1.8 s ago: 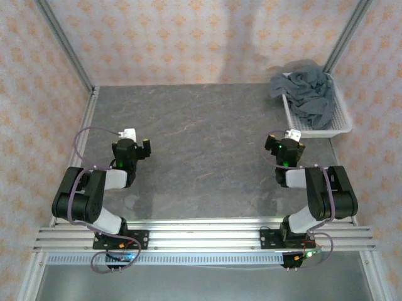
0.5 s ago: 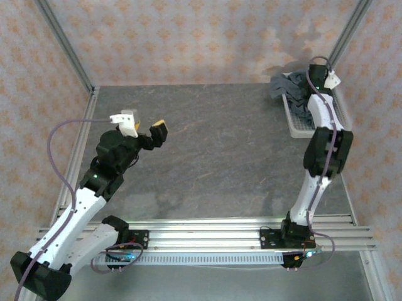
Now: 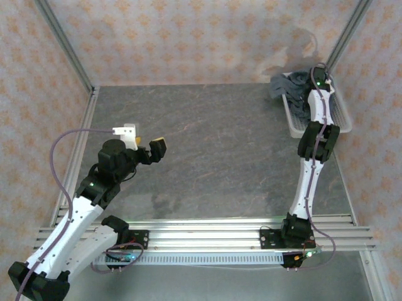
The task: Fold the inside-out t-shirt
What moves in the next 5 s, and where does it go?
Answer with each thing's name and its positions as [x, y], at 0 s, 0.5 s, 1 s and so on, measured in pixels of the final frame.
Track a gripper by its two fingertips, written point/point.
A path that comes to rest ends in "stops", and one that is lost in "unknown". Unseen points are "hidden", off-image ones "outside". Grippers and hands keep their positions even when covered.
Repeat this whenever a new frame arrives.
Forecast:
gray t-shirt: [307, 95] [300, 91] [274, 63] [209, 146] [196, 163] [195, 164] [195, 165] [195, 166] [200, 152] [205, 137] [209, 122]
robot's left gripper: [140, 138]/[162, 139] [144, 139]/[165, 139] [144, 136]/[166, 135] [149, 136]/[171, 136] [183, 172]/[199, 179] [175, 165]/[175, 165] [170, 164]/[173, 165] [168, 182]/[181, 185] [172, 185]/[174, 185] [149, 133]/[149, 133] [164, 127]/[164, 127]
robot's right gripper: [310, 102]/[311, 104] [307, 60]/[307, 60] outside [224, 99]/[237, 104] [233, 143]/[247, 147] [215, 130]/[231, 129] [205, 145]/[211, 135] [201, 135]/[201, 135] [202, 128]/[202, 128] [223, 94]/[223, 94] [237, 82]/[237, 82]

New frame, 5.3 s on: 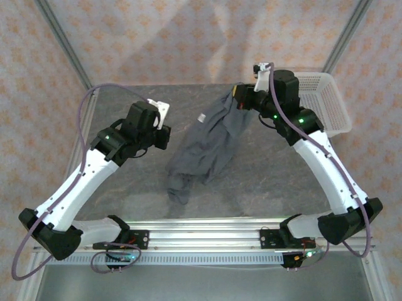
gray t-shirt: [207, 141] [212, 143] [212, 143] [219, 135] [207, 122] [209, 160] [206, 137] [204, 121] [203, 129] [203, 138] [202, 141]
robot's left gripper: [166, 129]/[167, 130] [198, 161]/[208, 166] [207, 162]/[214, 166] [183, 133]/[183, 133] [131, 89]/[131, 89] [134, 85]/[134, 85] [111, 91]/[111, 91] [117, 61]/[117, 61] [151, 72]/[167, 73] [141, 95]/[160, 94] [173, 141]/[191, 146]
robot's right gripper: [236, 88]/[236, 88] [237, 88]/[237, 88] [236, 90]/[236, 90] [257, 88]/[257, 88] [296, 90]/[296, 90] [257, 88]/[257, 88] [286, 95]/[286, 95] [288, 66]/[288, 66] [233, 65]/[247, 69] [245, 106]/[258, 111] [226, 163]/[237, 166]

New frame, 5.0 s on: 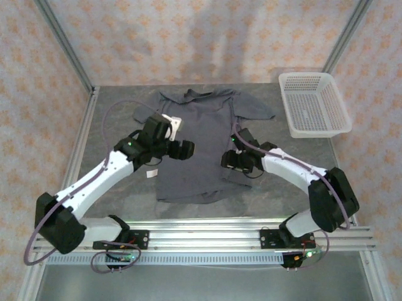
robot's left gripper: [174, 142]/[191, 146] [176, 152]/[193, 158] [191, 164]/[205, 176] [203, 179]/[210, 193] [200, 176]/[207, 189] [205, 182]/[207, 185] [209, 182]/[209, 182] [204, 185]/[204, 185] [203, 187]/[203, 187] [200, 174]/[204, 177] [192, 181]/[197, 186]
robot's right gripper: [225, 163]/[236, 166] [229, 163]/[229, 163] [255, 163]/[265, 166] [252, 153]/[262, 157] [250, 154]/[260, 158] [248, 157]/[258, 161] [230, 181]/[243, 180] [218, 185]/[227, 175] [218, 178]/[220, 177] [227, 167]/[231, 165] [229, 169]/[234, 167]

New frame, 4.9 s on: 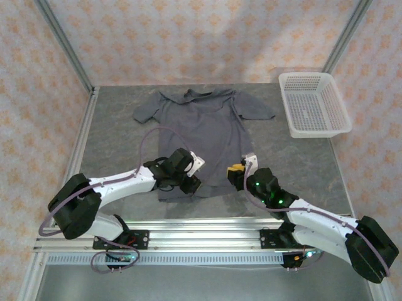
robot's left gripper: [193, 179]/[198, 184] [191, 185]/[198, 192] [190, 186]/[196, 192] [192, 182]/[199, 189] [194, 183]/[202, 191] [194, 179]/[201, 185] [200, 181]/[200, 181] [200, 171]/[200, 171] [196, 168]/[200, 171] [192, 169]/[206, 177] [196, 150]/[196, 150]
robot's right gripper: [229, 168]/[233, 166] [229, 170]/[234, 168] [228, 169]/[234, 167] [228, 169]/[234, 167] [228, 169]/[234, 167] [228, 169]/[234, 167] [228, 170]/[235, 167] [211, 176]/[221, 163] [210, 163]/[210, 163] [210, 162]/[210, 162] [209, 169]/[217, 162]

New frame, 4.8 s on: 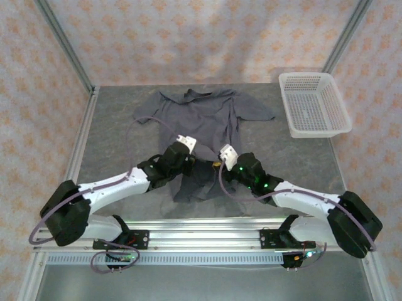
gray t-shirt: [204, 139] [206, 138] [208, 133] [215, 133] [217, 135] [208, 143] [210, 148] [209, 150] [206, 158] [206, 156] [206, 149]
robot's left gripper: [192, 156]/[192, 156] [194, 157]/[194, 157] [204, 149]/[204, 149] [212, 140]/[212, 140] [217, 133]/[217, 133] [228, 128]/[228, 128] [225, 145]/[225, 145] [224, 151]/[224, 151] [180, 101]/[180, 101] [165, 149]/[166, 149] [152, 136]/[170, 132]
robot's right gripper: [215, 161]/[221, 156] [199, 179]/[199, 179] [224, 135]/[224, 135] [205, 151]/[205, 151] [205, 144]/[205, 144] [200, 152]/[200, 152] [192, 148]/[204, 149] [194, 151]/[208, 147] [207, 167]/[207, 167] [210, 144]/[210, 144] [219, 112]/[219, 112]

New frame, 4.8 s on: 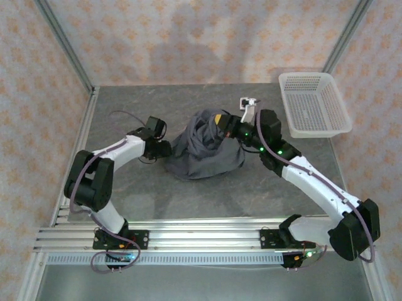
gray t-shirt: [206, 148] [207, 152] [207, 155] [199, 147] [197, 153] [197, 156] [199, 156] [199, 157] [198, 160] stops
robot's left gripper: [159, 153]/[167, 152] [179, 116]/[196, 115] [201, 140]/[201, 140] [195, 111]/[195, 111] [199, 122]/[199, 122] [174, 131]/[184, 131] [170, 135]/[186, 140] [199, 146]/[208, 149] [169, 153]/[184, 153] [139, 130]/[158, 127] [183, 148]/[201, 150]
robot's right gripper: [217, 117]/[217, 117] [215, 110]/[215, 110] [219, 106]/[219, 106] [230, 163]/[240, 163] [200, 135]/[205, 131] [205, 134]/[205, 133] [210, 126]/[210, 126] [210, 116]/[211, 116] [231, 87]/[231, 87] [174, 147]/[180, 145] [230, 126]/[242, 131]

